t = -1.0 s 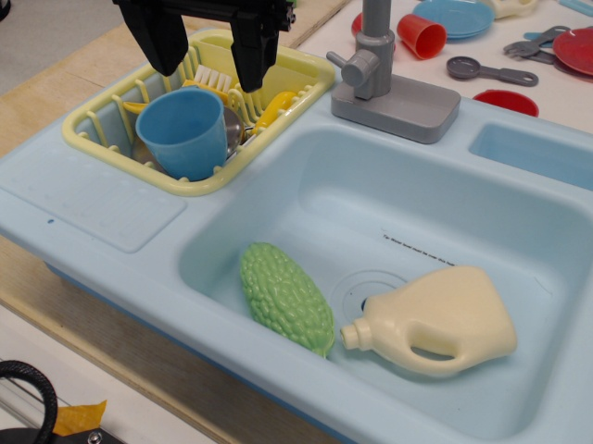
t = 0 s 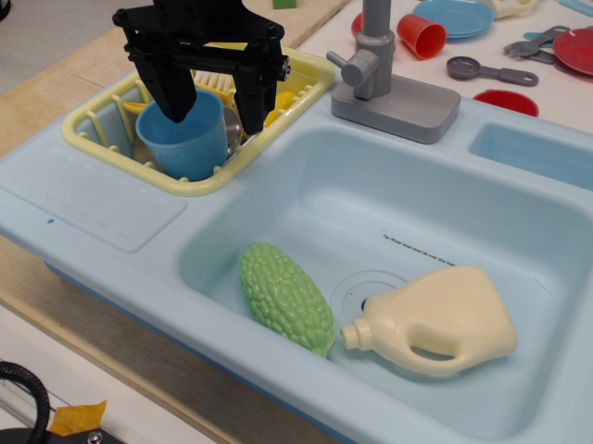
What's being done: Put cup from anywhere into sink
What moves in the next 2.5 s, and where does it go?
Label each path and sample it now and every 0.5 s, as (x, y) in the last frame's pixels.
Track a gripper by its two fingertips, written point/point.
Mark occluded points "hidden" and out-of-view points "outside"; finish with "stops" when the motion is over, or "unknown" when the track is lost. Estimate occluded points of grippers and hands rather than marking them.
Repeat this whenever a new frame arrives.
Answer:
blue plastic cup: (183, 133) (183, 133) (179, 135) (203, 88) (312, 101) (327, 120)
black robot gripper: (177, 121)/(254, 134) (182, 140)/(239, 150) (192, 141)/(219, 154) (221, 94)/(245, 108) (332, 109)/(356, 121) (349, 170)/(381, 175)

